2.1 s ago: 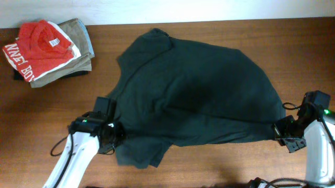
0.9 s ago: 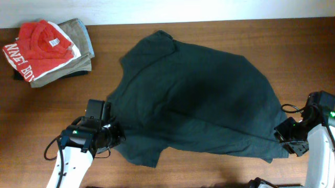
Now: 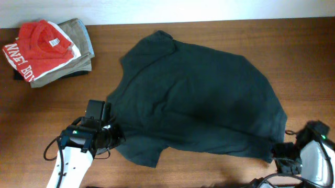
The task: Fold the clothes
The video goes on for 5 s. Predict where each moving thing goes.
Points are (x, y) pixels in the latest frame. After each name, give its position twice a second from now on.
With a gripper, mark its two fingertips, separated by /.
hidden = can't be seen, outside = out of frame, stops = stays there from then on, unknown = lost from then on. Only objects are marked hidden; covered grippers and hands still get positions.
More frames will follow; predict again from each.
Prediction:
dark green t-shirt: (192, 101) (192, 101) (192, 101) (192, 101) (194, 102) (197, 104) (199, 105) (202, 106) (203, 104) (205, 100) (207, 98)
robot's left gripper: (116, 139)/(117, 139) (116, 139)/(117, 139) (116, 139)/(118, 138) (115, 139)/(118, 138) (115, 140)/(118, 139) (115, 140)/(118, 138) (114, 153)/(128, 147) (125, 155)/(130, 152) (127, 137)/(127, 137) (117, 118)/(117, 118) (118, 119)/(118, 119)
robot's right gripper: (273, 158)/(277, 171) (272, 158)/(275, 171) (272, 158)/(274, 170) (269, 154)/(272, 163) (267, 162)/(267, 162) (294, 152)/(294, 152) (297, 150)/(297, 150) (298, 149)/(298, 149) (295, 153)/(295, 153) (304, 148)/(304, 148) (300, 134)/(314, 158)

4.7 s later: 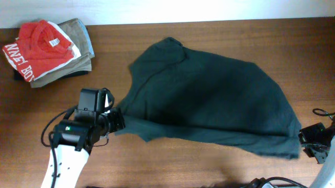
robot's left gripper: (117, 118)/(117, 118) (118, 120)/(118, 120) (117, 121)/(117, 121) (117, 121)/(117, 121) (117, 122)/(117, 122) (117, 123)/(117, 123) (117, 123)/(117, 123) (116, 114)/(116, 114) (115, 92)/(115, 92) (117, 95)/(117, 95) (117, 95)/(117, 95)
robot's right gripper: (303, 147)/(305, 150) (300, 132)/(315, 159) (282, 133)/(297, 155) (279, 136)/(291, 154) (283, 135)/(293, 151) (283, 142)/(290, 153) (285, 148)/(286, 150) (294, 145)/(295, 147) (301, 135)/(303, 138) (295, 136)/(300, 145) (272, 151)/(277, 160)

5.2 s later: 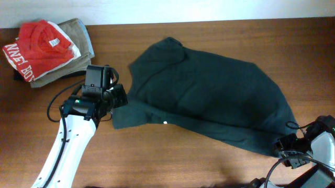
robot's left gripper: (117, 95)/(117, 95) (117, 95)/(117, 95) (117, 95)/(117, 95) (117, 95)/(117, 95) (117, 95)/(117, 95) (117, 95)/(117, 95) (117, 95)/(117, 95) (116, 77)/(116, 77) (123, 72)/(123, 72) (137, 67)/(137, 67) (126, 68)/(137, 65)
robot's right gripper: (275, 150)/(280, 160) (272, 152)/(276, 161) (272, 150)/(276, 159) (270, 152)/(273, 159) (273, 151)/(275, 156) (272, 151)/(274, 157) (273, 154)/(273, 154) (291, 136)/(291, 136) (301, 116)/(301, 116) (295, 96)/(295, 96) (293, 94)/(302, 105)

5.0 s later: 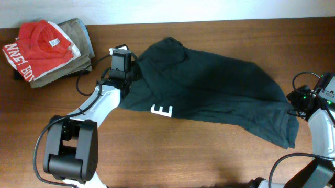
dark green t-shirt: (208, 91) (206, 91) (204, 91) (202, 91) (193, 95) (190, 96) (190, 96) (190, 96) (189, 97) (187, 99) (187, 99)
robot's left gripper: (126, 68)/(137, 65) (128, 80)/(130, 80) (137, 97)/(137, 97) (121, 108)/(121, 108) (103, 116)/(103, 116) (112, 94)/(112, 94) (126, 110)/(126, 110) (121, 112)/(121, 112) (109, 118)/(109, 118) (98, 122)/(98, 122) (117, 63)/(140, 60)
robot's right gripper: (293, 94)/(302, 105) (280, 105)/(289, 116) (264, 129)/(266, 133) (265, 135)/(268, 137) (273, 136)/(273, 136) (270, 120)/(272, 123) (258, 131)/(258, 131) (256, 134)/(256, 134) (264, 134)/(264, 134) (285, 123)/(285, 123) (268, 85)/(287, 103)

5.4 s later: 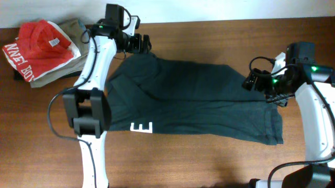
dark green t-shirt: (187, 99) (187, 99) (187, 99) (187, 99) (187, 99) (187, 99) (187, 99) (187, 100) (186, 105) (186, 113) (185, 114)
robot's left gripper: (131, 46)/(151, 47) (138, 55)/(143, 56) (135, 49)/(138, 50) (135, 51)/(153, 54) (141, 54)/(141, 54) (140, 54)/(140, 54) (140, 55)/(140, 55) (136, 59)/(136, 59) (122, 72)/(122, 72) (115, 100)/(115, 100) (113, 107)/(116, 107)
robot's right gripper: (242, 85)/(265, 96) (243, 85)/(267, 96) (244, 90)/(267, 100) (244, 91)/(267, 101) (248, 70)/(272, 78) (240, 76)/(261, 79) (246, 81)/(251, 82) (254, 82)/(254, 82) (261, 89)/(261, 89) (262, 105)/(262, 105) (247, 111)/(272, 119)

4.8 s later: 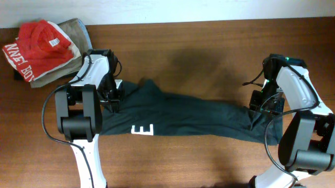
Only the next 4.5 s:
dark green t-shirt: (185, 114) (185, 114) (185, 114) (185, 113) (185, 115) (182, 118) (178, 119) stops
robot's left gripper: (114, 112)/(117, 112) (112, 81)/(131, 81) (134, 86)/(151, 89) (147, 91)/(147, 91) (133, 96)/(133, 96) (125, 109)/(125, 109) (108, 120)/(108, 120) stops
robot's right gripper: (252, 115)/(265, 119) (247, 102)/(272, 111) (246, 101)/(270, 110) (246, 101)/(270, 110) (245, 101)/(269, 110) (241, 102)/(262, 112) (249, 107)/(249, 107) (224, 105)/(246, 109) (226, 112)/(238, 114) (248, 119)/(248, 119)

